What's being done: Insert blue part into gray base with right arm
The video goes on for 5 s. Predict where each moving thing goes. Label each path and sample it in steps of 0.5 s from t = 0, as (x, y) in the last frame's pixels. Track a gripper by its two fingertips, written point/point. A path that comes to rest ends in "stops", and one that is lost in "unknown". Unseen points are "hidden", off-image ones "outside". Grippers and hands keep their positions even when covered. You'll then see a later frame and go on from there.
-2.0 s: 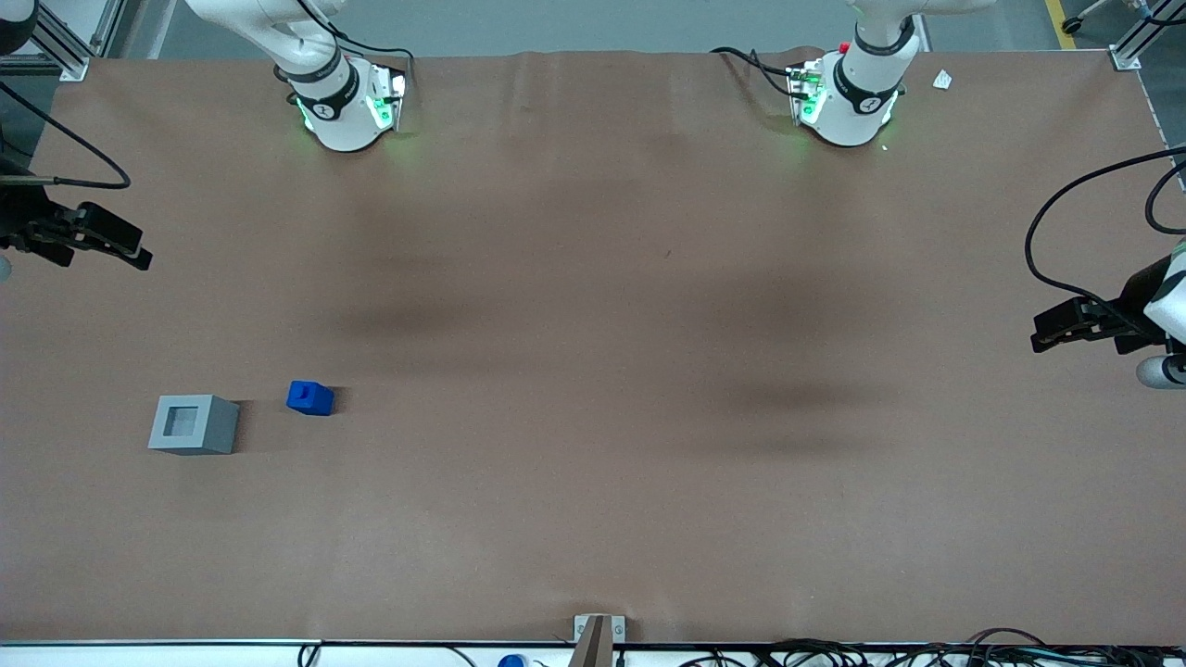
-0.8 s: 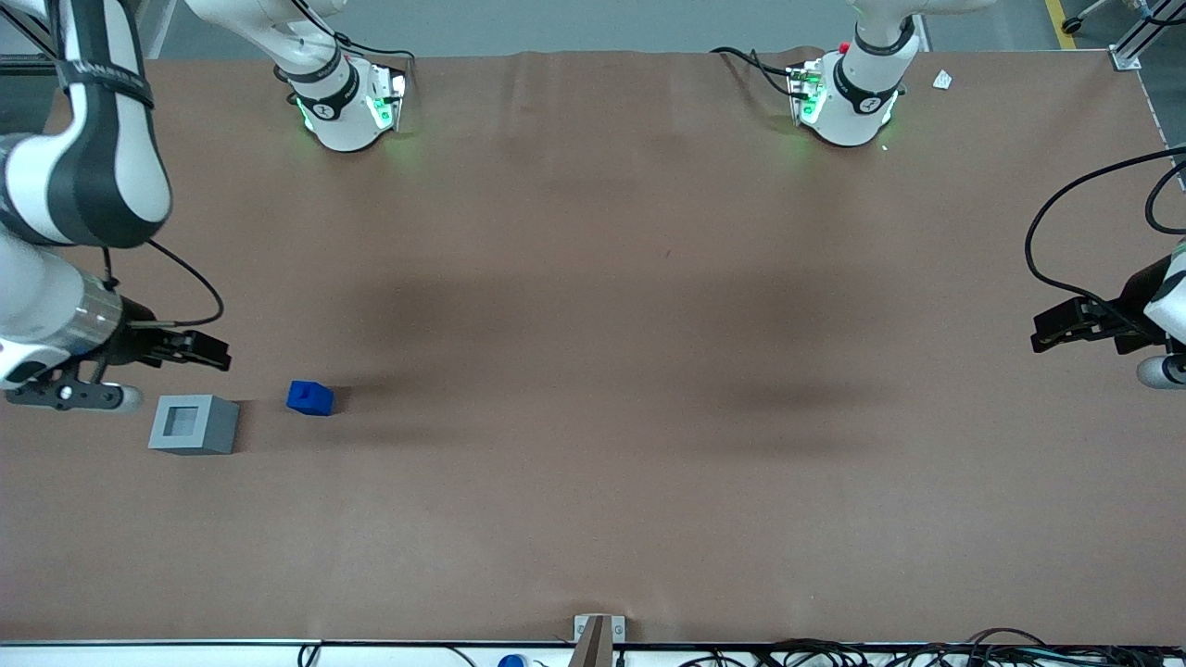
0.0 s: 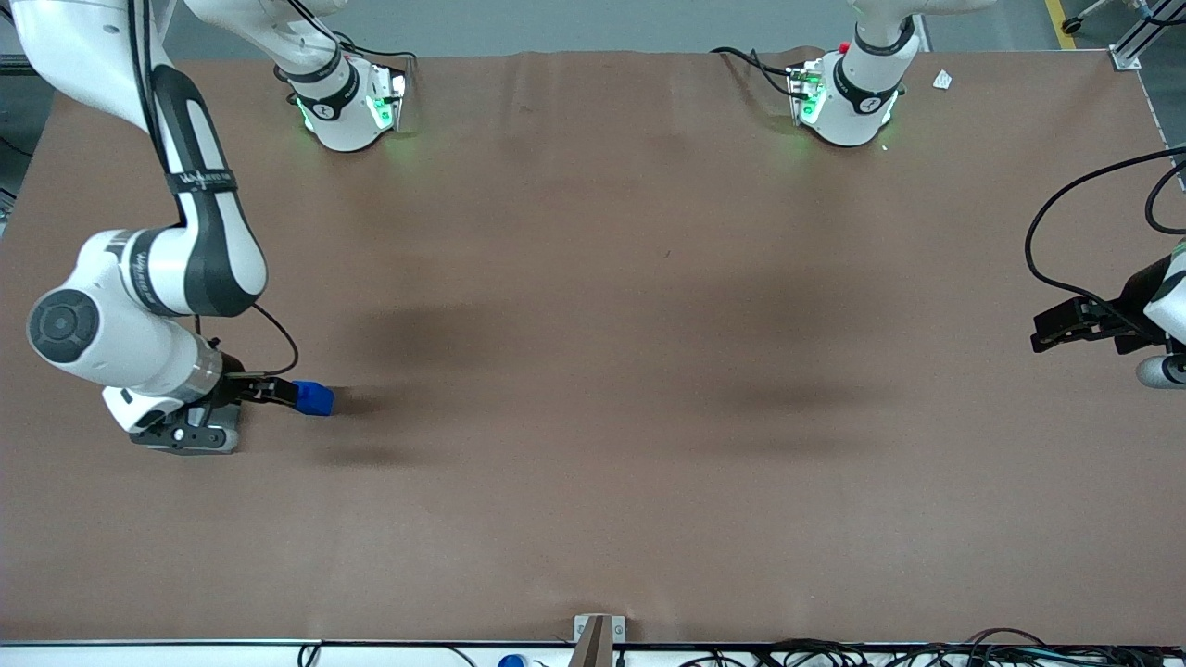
blue block part: (309, 398) (309, 398) (309, 398) (309, 398) (309, 400) (276, 399) (219, 400) (177, 406) (170, 409) stops
gripper: (244, 400)/(294, 402) (268, 403)/(314, 405) (280, 406)/(324, 409) (290, 401)/(325, 403) (295, 402)/(321, 403) (268, 401)/(295, 403) (196, 405)/(224, 408) (150, 411)/(180, 413) stops

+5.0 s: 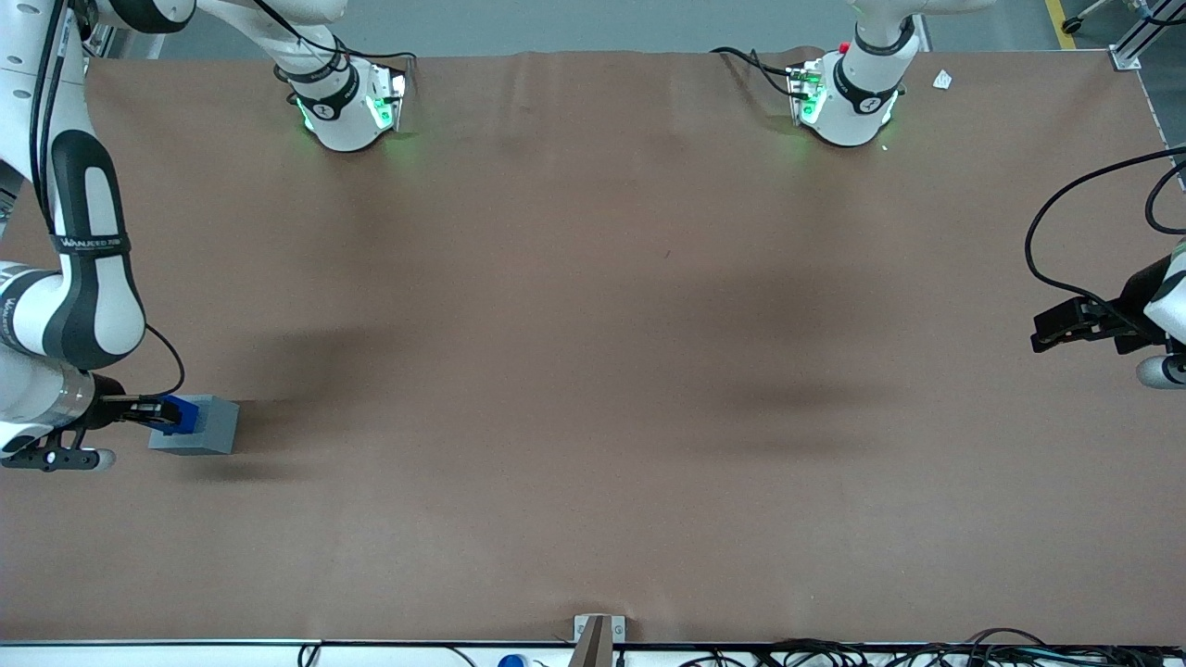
gripper: (149, 418)/(178, 419) (150, 419)/(178, 420) (148, 418)/(177, 419) (147, 419)/(176, 420) (148, 422)/(177, 423) (147, 422)/(178, 423) (129, 420)/(182, 422) (94, 409)/(151, 410) (65, 348)/(131, 350) (88, 267)/(161, 269) (99, 227)/(170, 228)

